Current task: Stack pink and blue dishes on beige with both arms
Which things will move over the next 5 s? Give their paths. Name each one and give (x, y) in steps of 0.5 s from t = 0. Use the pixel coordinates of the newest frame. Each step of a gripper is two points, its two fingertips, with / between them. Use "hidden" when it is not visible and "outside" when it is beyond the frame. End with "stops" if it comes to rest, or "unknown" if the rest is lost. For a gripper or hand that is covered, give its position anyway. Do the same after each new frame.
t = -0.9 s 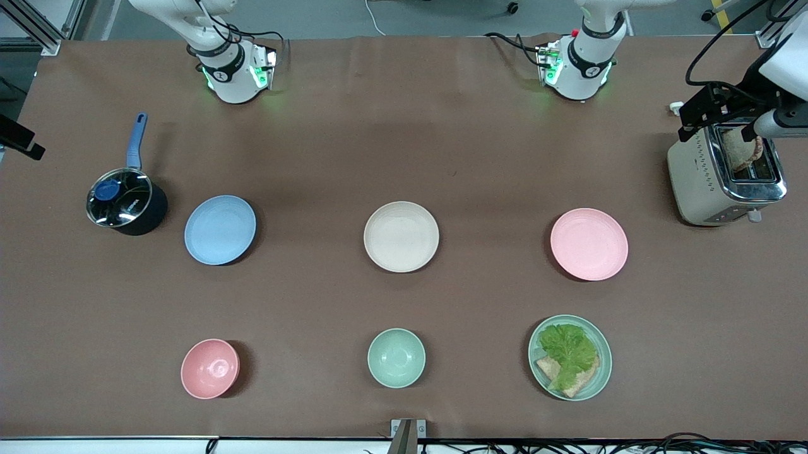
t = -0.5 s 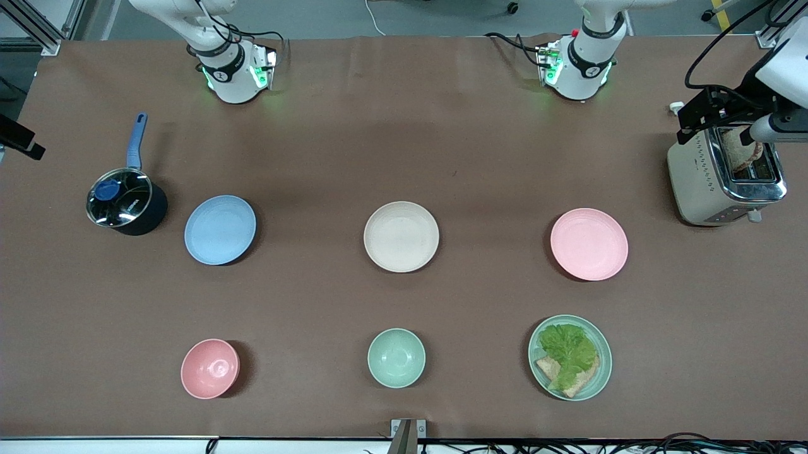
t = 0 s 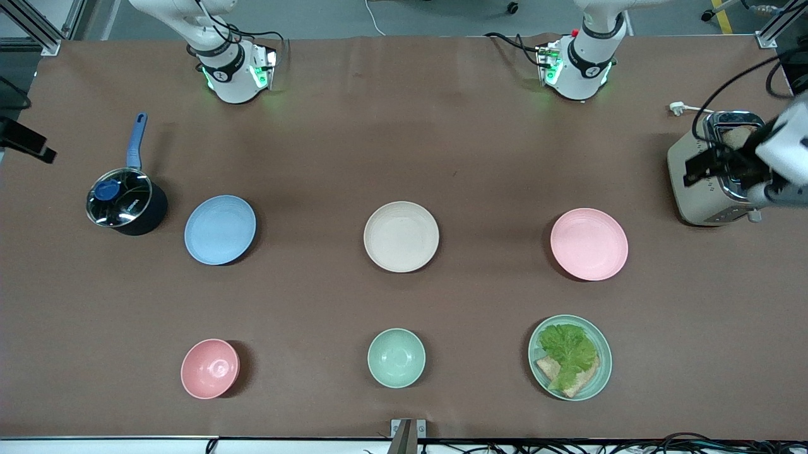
blue plate: (220, 230) (220, 230) (220, 230) (220, 230) (220, 230) (219, 231) (214, 238) (237, 245) (261, 253) (292, 253) (313, 246)
pink plate: (590, 245) (590, 245) (590, 245) (590, 245) (590, 245) (589, 245) (574, 248) (502, 241) (429, 235) (416, 236) (410, 236)
robot's left gripper: (686, 184)/(738, 187) (642, 236)/(683, 240) (621, 252)/(654, 260) (613, 253)/(632, 259) (616, 253)/(630, 257) (622, 256)/(625, 257) (616, 256)/(618, 257) (509, 235)/(511, 235) (460, 234)/(462, 234) (449, 237)/(453, 237) (452, 252)/(479, 253)
robot's right gripper: (3, 152)/(54, 161) (91, 224)/(132, 223) (151, 251)/(182, 243) (162, 253)/(187, 243) (183, 244)/(200, 236) (193, 239)/(197, 237) (170, 242)/(171, 241) (153, 243)/(155, 243) (217, 248)/(219, 249) (256, 248)/(258, 248) (275, 242)/(277, 242)

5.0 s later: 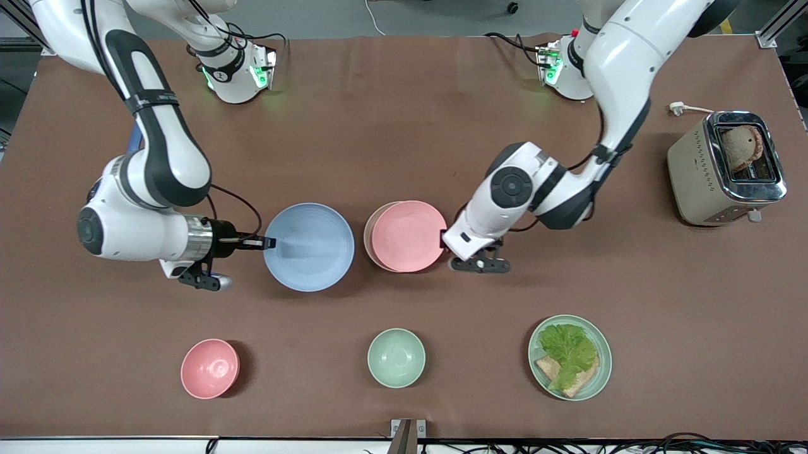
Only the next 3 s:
blue plate: (309, 247) (356, 237) (385, 233) (397, 233) stops
robot's left gripper: (448, 249)/(472, 251) (550, 274)/(594, 274) (637, 244)/(690, 243) (681, 176)/(740, 176) (694, 149)/(752, 150) (687, 146)/(744, 147) (685, 143)/(741, 143)
robot's right gripper: (272, 242)/(274, 243) (322, 230)/(324, 230) (354, 226)/(356, 226) (364, 229)/(367, 229) (356, 229)/(373, 230) (234, 234)/(269, 238) (77, 198)/(119, 210)

